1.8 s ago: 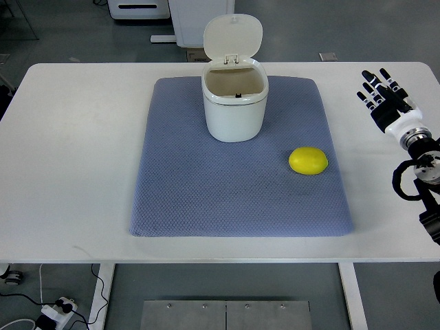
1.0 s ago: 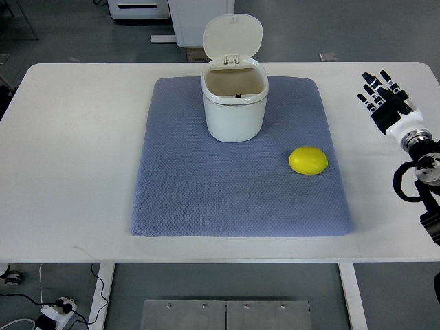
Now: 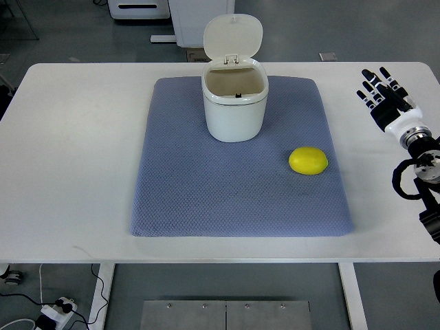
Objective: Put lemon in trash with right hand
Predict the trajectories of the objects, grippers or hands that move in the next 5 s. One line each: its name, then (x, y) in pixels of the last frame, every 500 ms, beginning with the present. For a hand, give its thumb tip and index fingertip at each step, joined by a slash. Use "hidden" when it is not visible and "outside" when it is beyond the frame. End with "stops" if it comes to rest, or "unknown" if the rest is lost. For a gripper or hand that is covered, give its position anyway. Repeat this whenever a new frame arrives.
black and white robot hand: (364, 71)/(382, 68) (362, 70)/(381, 62) (358, 72)/(378, 55) (360, 87)/(375, 50) (380, 79)/(386, 29) (380, 84)/(374, 30) (363, 111)/(341, 54) (348, 131)/(318, 76) (334, 147)/(301, 96) (321, 163)/(284, 116) (317, 171)/(283, 131)

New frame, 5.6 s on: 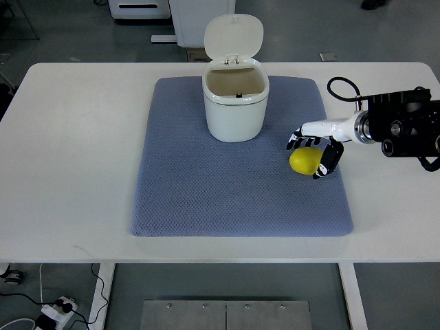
yellow lemon: (308, 161) (308, 161) (308, 162) (303, 158) (315, 119) (325, 80) (294, 48) (258, 51) (240, 55) (228, 61) (230, 63)
black and white robot hand: (315, 177)/(287, 148) (311, 176)/(288, 153) (310, 177)/(289, 157) (304, 172)/(286, 152) (314, 134)/(297, 114) (323, 96)/(306, 75) (291, 65)/(275, 41) (255, 68)/(238, 45) (237, 72)/(222, 48) (224, 78)/(210, 54) (226, 79)/(212, 56)

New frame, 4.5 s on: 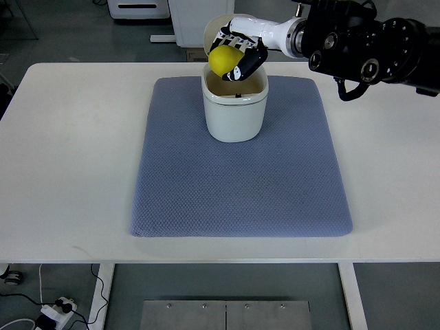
yellow lemon: (228, 61) (230, 63) (231, 63) (232, 77) hidden hidden hidden hidden hidden hidden hidden
black and white robot hand: (224, 78)/(210, 54) (226, 79)/(212, 56) (227, 79)/(213, 55) (229, 79)/(215, 52) (233, 78)/(218, 53) (254, 65)/(241, 53) (293, 58)/(281, 50) (317, 51)/(320, 35) (333, 41)/(354, 12) (350, 37)/(388, 10) (347, 51)/(375, 39)

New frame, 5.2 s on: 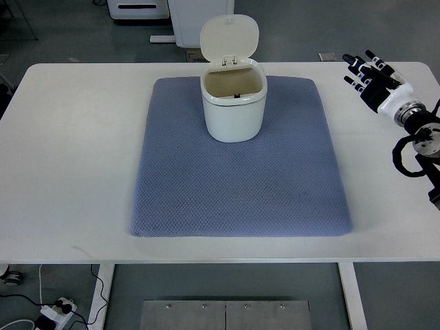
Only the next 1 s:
black and white robot hand: (344, 57)/(367, 52) (353, 58)/(371, 62) (360, 63)/(377, 67)

